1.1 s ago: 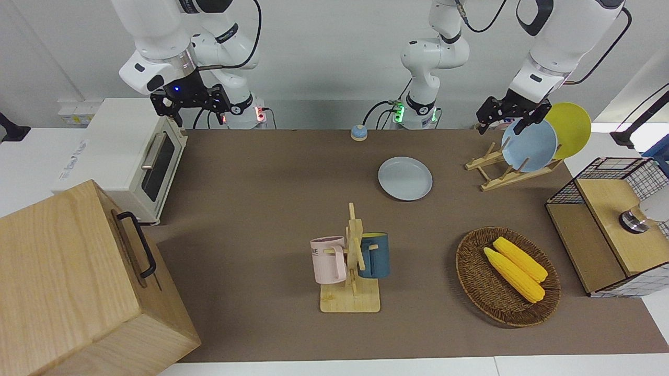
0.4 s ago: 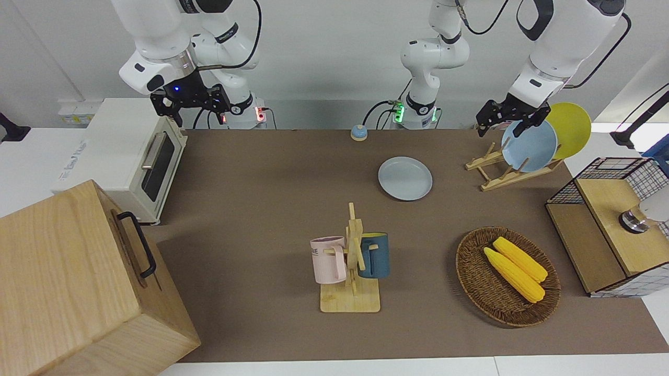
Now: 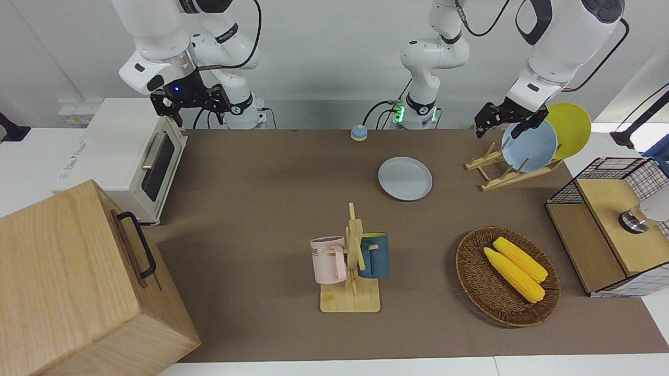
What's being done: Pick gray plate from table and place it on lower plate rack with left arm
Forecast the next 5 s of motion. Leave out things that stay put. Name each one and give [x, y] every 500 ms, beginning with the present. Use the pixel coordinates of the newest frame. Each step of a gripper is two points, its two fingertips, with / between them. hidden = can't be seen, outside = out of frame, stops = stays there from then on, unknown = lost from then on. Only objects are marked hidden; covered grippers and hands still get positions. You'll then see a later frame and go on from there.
gray plate: [405, 179] [405, 179] [405, 179] [405, 179] [405, 179] [405, 179] [405, 179] [403, 177] [403, 176] [406, 174] [418, 160]
robot's left gripper: [480, 136]/[512, 136] [474, 134]/[505, 134] [463, 133]/[491, 133] [450, 144]/[477, 144] [434, 161]/[459, 162] [426, 169]/[450, 169] [419, 172]/[443, 173] [423, 175]/[431, 175] [426, 175]/[427, 175] [431, 171]/[432, 171] [446, 155]/[447, 155]

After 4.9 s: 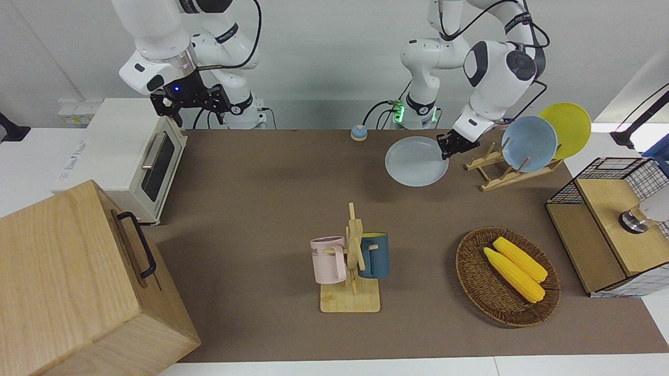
gray plate: [416, 161] [429, 154] [448, 149] [474, 148] [501, 148] [510, 149] [506, 153] [499, 158] stops
robot's left gripper: [444, 158]/[445, 158] [459, 144]/[460, 144] [475, 142]/[476, 141] [506, 134]/[507, 134] [534, 130]/[535, 129] [533, 135]/[534, 134] [523, 144]/[524, 144] [516, 147]/[526, 143] [503, 150]/[532, 139] [500, 143]/[530, 131] [487, 140]/[519, 129]

